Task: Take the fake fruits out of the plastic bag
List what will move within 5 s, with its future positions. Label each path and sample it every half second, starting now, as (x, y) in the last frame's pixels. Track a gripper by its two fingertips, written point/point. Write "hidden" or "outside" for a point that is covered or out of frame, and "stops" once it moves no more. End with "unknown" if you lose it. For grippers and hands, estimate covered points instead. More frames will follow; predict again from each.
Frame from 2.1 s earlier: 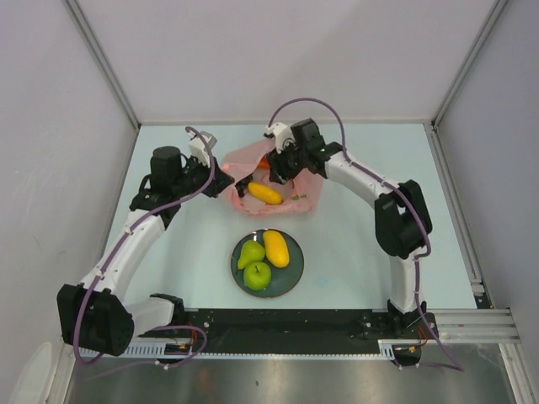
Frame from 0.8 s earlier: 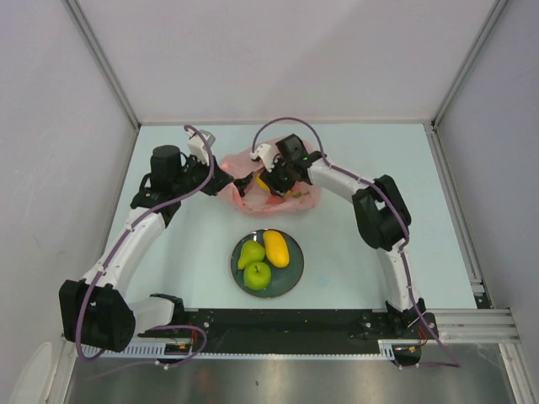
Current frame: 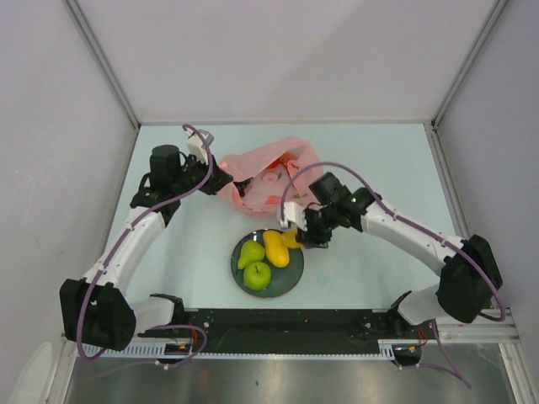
long bumpy yellow fruit: (296, 240) (294, 267) (289, 276) (282, 281) (276, 285) (277, 283) stops
robot's left gripper: (232, 177)/(232, 177) (232, 181)/(232, 181) (232, 183)/(232, 183) (231, 193)/(231, 193) (231, 194)/(231, 194) (231, 195)/(231, 195) (231, 188)/(231, 188) (232, 178)/(232, 178) (233, 165)/(233, 165) (234, 155)/(234, 155) (232, 157)/(232, 157)
robot's right gripper: (305, 246)/(304, 232) (307, 270)/(301, 256) (296, 285)/(289, 271) (286, 288)/(278, 275) (283, 290)/(268, 266) (288, 283)/(272, 256) (275, 196)/(283, 171) (260, 159)/(264, 151) (274, 178)/(282, 161) (270, 173)/(271, 169) (262, 166)/(264, 154)

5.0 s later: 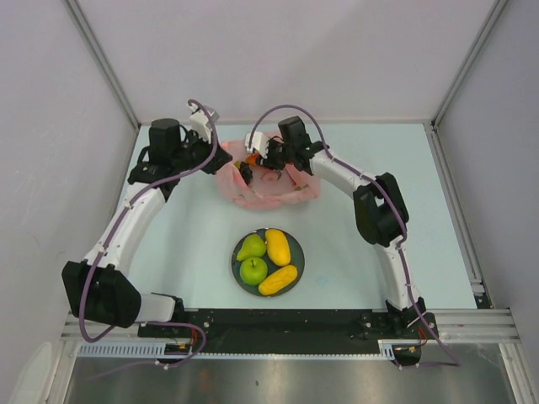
red-orange mango: (257, 159) (258, 156) (259, 161) (268, 169) (271, 184) (293, 221) (297, 235) (293, 247) stops
dark grape bunch: (245, 173) (244, 176) (244, 181) (252, 185) stops
small yellow fruit: (237, 166) (237, 169) (237, 175) (240, 178) (241, 177) (241, 177) (240, 178) stops
robot's left gripper: (232, 157)/(232, 157) (230, 160)/(230, 160) (230, 167)/(230, 167) (231, 164)/(231, 164) (231, 163)/(231, 163) (233, 165)/(233, 165) (234, 172)/(234, 172) (234, 178)/(234, 178) (234, 183)/(234, 183) stops
robot's right gripper: (262, 166)/(264, 154) (265, 166)/(269, 144) (264, 168)/(266, 156) (271, 176)/(274, 163) (278, 190)/(283, 178) (299, 229)/(307, 220) (301, 243)/(310, 238) (292, 253)/(302, 251) (289, 255)/(302, 253) (289, 249)/(306, 246) (289, 187)/(296, 183)

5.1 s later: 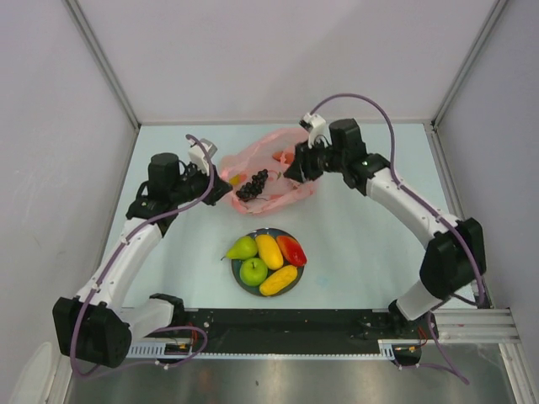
pink plastic bag: (270, 173) (269, 176) (267, 175) (270, 171) (272, 167) (276, 165) (279, 167) (281, 170) stops
watermelon slice: (289, 159) hidden (289, 159) (286, 154) (285, 151) (286, 154) (288, 164) (290, 173) (290, 171) stops
dark grape bunch: (253, 185) (253, 185) (254, 184) (258, 180) (261, 177) (262, 177) (262, 180) stops
small yellow fruit: (237, 180) (236, 181) hidden hidden hidden hidden hidden (250, 175) stops
robot's left gripper: (232, 186)/(232, 186) (227, 195)/(227, 195) (232, 194)/(232, 194) (243, 189)/(243, 189) (244, 189)/(244, 189) (244, 189)/(244, 189) (243, 186)/(243, 186) (241, 189)/(241, 189) (242, 184)/(242, 184) stops
robot's right gripper: (284, 175)/(290, 171) (271, 183)/(277, 180) (293, 156)/(309, 146) (290, 150)/(307, 137) (286, 150)/(301, 138) (292, 146)/(295, 143) (298, 154)/(300, 153) (293, 167)/(303, 161) (298, 161)/(303, 154) (289, 172)/(299, 156) (292, 171)/(298, 162)

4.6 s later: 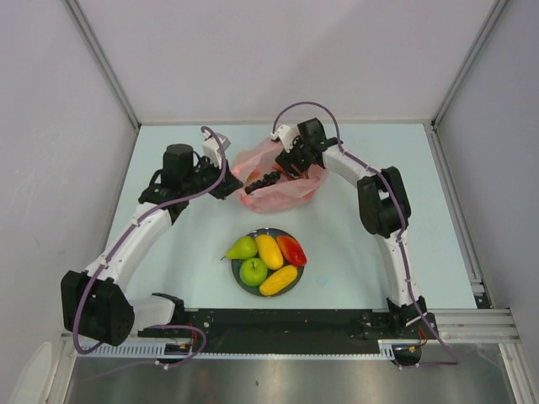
watermelon slice: (291, 169) (290, 168) (292, 168) (294, 172) (286, 208) (278, 235) (276, 241) (277, 240) (286, 237) (296, 232) (295, 230)
robot's right gripper: (288, 174)/(299, 159) (293, 166)/(296, 161) (295, 160)/(298, 156) (296, 166)/(299, 161) (290, 193)/(292, 187) (276, 227)/(278, 222) (279, 227)/(283, 225) (281, 228)/(286, 226) (272, 236)/(287, 227) (284, 225)/(293, 218) (298, 228)/(306, 220)

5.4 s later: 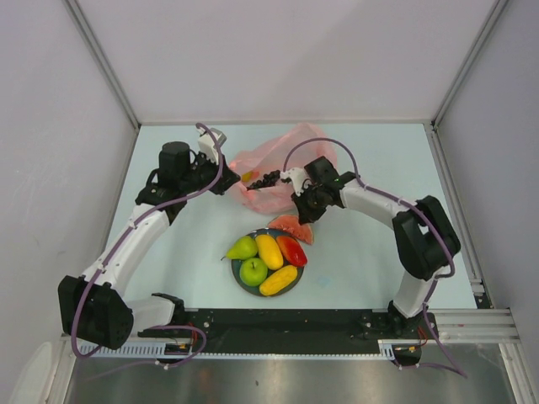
pink plastic bag: (284, 169) (282, 169) (282, 169) (281, 169) (280, 169) (279, 165) (279, 162) stops
watermelon slice: (292, 228) (285, 232) (285, 235) (289, 224) (294, 231) (290, 230) (284, 226) (279, 221) (280, 214) (271, 223) (269, 223)
robot's left gripper: (239, 177)/(239, 177) (239, 177)/(239, 177) (236, 180)/(236, 180) (233, 184)/(233, 184) (237, 170)/(237, 170) (237, 158)/(237, 158) (236, 160)/(236, 160) (236, 164)/(236, 164) (236, 166)/(236, 166) (237, 167)/(237, 167) (237, 171)/(237, 171)
robot's right gripper: (302, 220)/(302, 220) (297, 223)/(297, 223) (289, 233)/(289, 233) (284, 238)/(285, 238) (298, 222)/(313, 213) (299, 223)/(311, 213) (294, 216)/(303, 209) (289, 217)/(291, 215) (298, 194)/(298, 194) (280, 217)/(280, 217) (276, 217)/(277, 216)

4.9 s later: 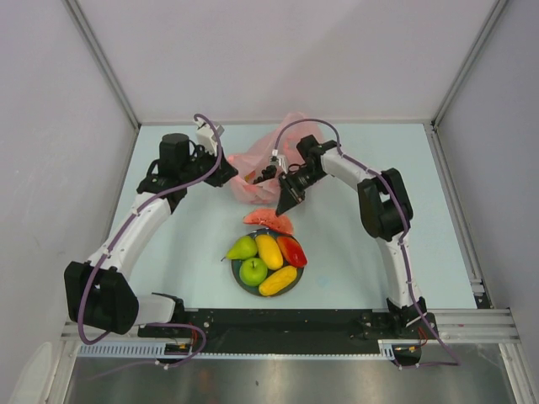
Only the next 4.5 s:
pink plastic bag: (277, 161) (277, 161) (277, 161) (277, 162) (278, 168) (281, 168) (294, 171) (291, 167) (288, 163) (288, 160)
watermelon slice: (269, 221) (269, 239) stops
dark grape bunch: (265, 175) (264, 178) (264, 178) (264, 178) (265, 175) (269, 175) (278, 178) stops
small yellow fruit: (249, 177) (250, 178) (250, 178) (250, 178) (248, 177) (255, 173) (273, 170) (271, 160) stops
robot's left gripper: (237, 171)/(237, 171) (237, 171)/(237, 171) (237, 174)/(237, 174) (237, 174)/(237, 174) (235, 170)/(235, 170) (233, 170)/(233, 170) (238, 188)/(238, 188) (226, 187)/(226, 187) (241, 181)/(241, 181) (243, 182)/(243, 182)
robot's right gripper: (277, 214)/(277, 213) (277, 232)/(277, 231) (278, 229)/(281, 226) (280, 218)/(285, 210) (265, 163)/(273, 154) (299, 163)/(303, 162) (302, 185)/(312, 181) (285, 175)/(301, 168) (260, 161)/(281, 156) (262, 155)/(275, 151)

